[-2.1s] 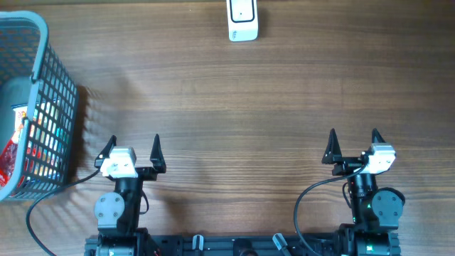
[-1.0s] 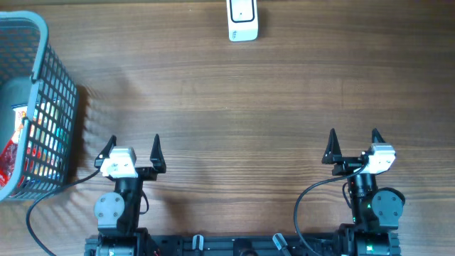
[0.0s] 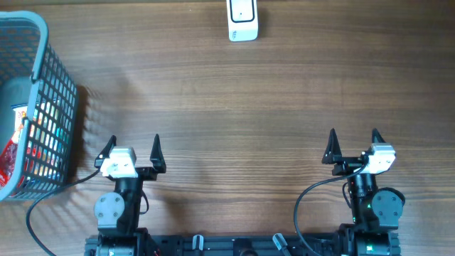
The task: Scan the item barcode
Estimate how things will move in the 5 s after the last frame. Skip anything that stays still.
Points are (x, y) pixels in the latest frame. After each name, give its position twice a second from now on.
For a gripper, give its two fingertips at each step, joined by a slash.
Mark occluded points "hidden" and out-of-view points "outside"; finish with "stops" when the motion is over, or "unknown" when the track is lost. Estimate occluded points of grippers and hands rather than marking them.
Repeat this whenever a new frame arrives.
small orange tissue pack: (23, 131) (23, 131) (23, 131) (23, 131) (23, 131) (22, 124) (22, 106) (48, 54) (159, 81) (213, 127) (210, 131)
robot's left gripper: (117, 136)/(155, 135) (117, 136)/(155, 135) (168, 137)/(195, 169) (38, 8)/(95, 3) outside (16, 143)/(35, 111) (36, 132)/(36, 131) (3, 42)/(3, 42) (190, 79)/(190, 79) (168, 86)/(204, 76) outside

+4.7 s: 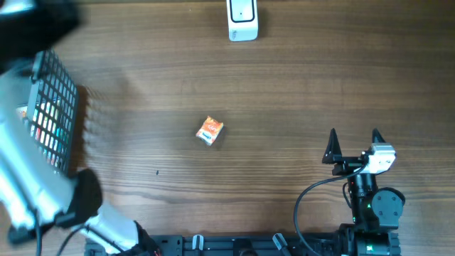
red candy bag: hidden (14, 158) hidden hidden (46, 76) (226, 110) (231, 109) stops
robot's left gripper: (30, 42)/(68, 12) (8, 164)/(20, 126) (8, 168)/(29, 138) (11, 157)/(11, 156) (48, 49)/(49, 48) (232, 107)/(241, 106) (105, 35)/(137, 17) outside/(6, 106) (16, 156)/(36, 126) (19, 149)/(36, 130) (18, 135)/(18, 135)

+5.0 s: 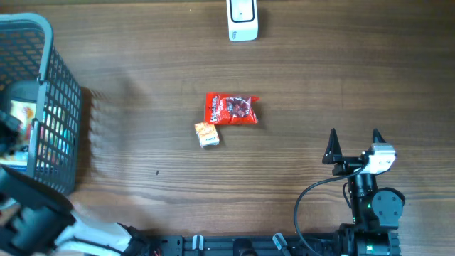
red candy bag: (231, 109) (231, 109) (231, 109) (231, 109) (231, 109) (231, 109) (245, 100) stops
small teal tissue pack: (60, 137) (54, 142) (49, 146) (49, 149) hidden (152, 41) (237, 118) (242, 124) stops
large pale yellow snack bag: (33, 135) (22, 145) (14, 152) stops
robot's left gripper: (18, 135)/(18, 135) outside (41, 147)/(64, 123) (51, 154)/(62, 140) outside (154, 37)/(155, 36) (234, 114)/(260, 114) (120, 42)/(159, 24) outside/(11, 98) (19, 143)/(56, 129) (13, 148)/(38, 141)

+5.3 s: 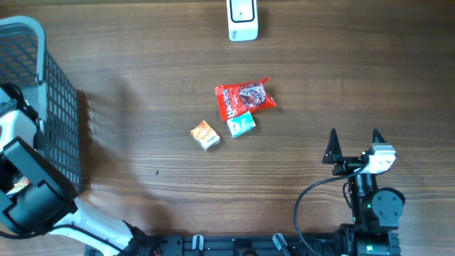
grey plastic basket: (31, 114) (33, 116) (34, 117) (34, 117) (34, 117) (35, 117) (32, 123) (28, 130) stops
large pale yellow snack bag: (14, 156) (116, 102) (185, 80) (202, 107) stops
robot's left gripper: (29, 145)/(30, 145) outside (210, 89)/(217, 89) (148, 117)/(176, 115) (101, 114)/(101, 114) (75, 134)/(75, 134) (55, 144)/(55, 144) (39, 104)/(49, 95) (93, 115)/(129, 90) (103, 106)/(136, 80) (103, 106)/(136, 80)
robot's right gripper: (332, 131)/(371, 131) (332, 131)/(371, 131) (332, 131)/(371, 131) (332, 131)/(371, 131) (332, 131)/(371, 131) (332, 131)/(371, 131) (332, 131)/(371, 131) (332, 131)/(371, 131) (332, 131)/(371, 131) (322, 123)/(337, 114) (213, 107)/(238, 104)

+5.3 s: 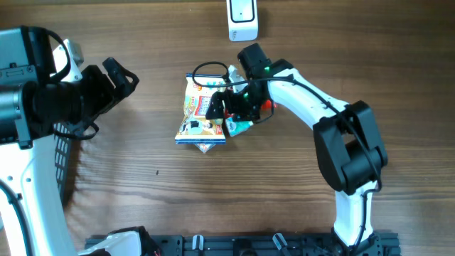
small orange tissue pack: (203, 139) (203, 140) (201, 144) (201, 146) (200, 151) (199, 155) (199, 155) (199, 157) stops
red candy bag: (246, 98) (245, 99) (245, 99) (245, 100) (245, 100) (245, 100) (244, 98) (258, 95) stops
small teal tissue pack: (239, 124) (235, 124) (235, 124) (235, 124) (235, 124) (235, 124) (235, 124) (257, 120) (262, 119) (262, 119) (258, 117)
large pale yellow snack bag: (203, 109) (202, 109) (199, 111) (199, 112) (198, 115) (192, 107) (176, 96) (200, 105) (207, 107) (208, 108) (207, 102)
robot's left gripper: (103, 106)/(136, 80) (103, 106)/(136, 80) (103, 106)/(136, 80) (128, 102)/(160, 80) (173, 127)/(191, 114) (183, 122)/(183, 122) (158, 96)/(158, 96) (212, 108)/(222, 109) (143, 90)/(178, 72) (185, 105)/(206, 89) (195, 77)/(195, 77)
robot's right gripper: (206, 117)/(231, 119) (213, 109)/(216, 109) (203, 104)/(229, 105) (205, 104)/(231, 107) (211, 98)/(234, 103) (213, 100)/(237, 104) (231, 104)/(257, 110) (266, 101)/(300, 104) (231, 94)/(262, 96) (230, 97)/(260, 100) (220, 106)/(247, 109)

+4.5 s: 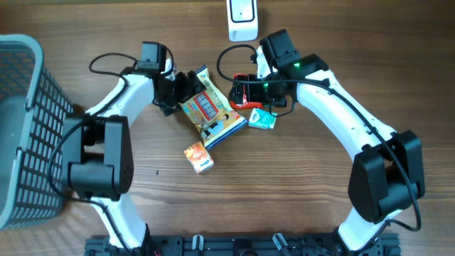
red candy bag: (259, 92) (257, 92) (257, 92) (257, 92) (257, 92) (243, 96) (233, 97) (227, 95) (223, 92) (222, 91) (215, 88)
small teal tissue pack: (262, 119) (258, 117) (258, 117) (258, 117) (258, 117) (257, 118) (251, 118) (246, 119) hidden hidden (222, 121)
large pale yellow snack bag: (208, 108) (207, 102) (199, 110) (203, 109) (321, 34) (289, 87) (269, 107) (260, 110) (252, 118) (257, 121) (236, 109)
robot's left gripper: (185, 105)/(206, 89) (195, 77)/(195, 77) (166, 84)/(170, 81) (141, 102)/(172, 82) (139, 101)/(170, 81) (139, 101)/(170, 81) (139, 102)/(170, 82) (155, 112)/(185, 96) (197, 134)/(225, 124) (235, 136)/(241, 134) (220, 102)/(220, 102)
robot's right gripper: (230, 97)/(260, 100) (220, 106)/(247, 109) (212, 109)/(238, 111) (219, 121)/(219, 121) (324, 64)/(325, 64) (258, 125)/(287, 110) (278, 68)/(307, 71) (235, 118)/(238, 118) (275, 91)/(297, 94) (271, 91)/(292, 95) (290, 93)/(298, 108)

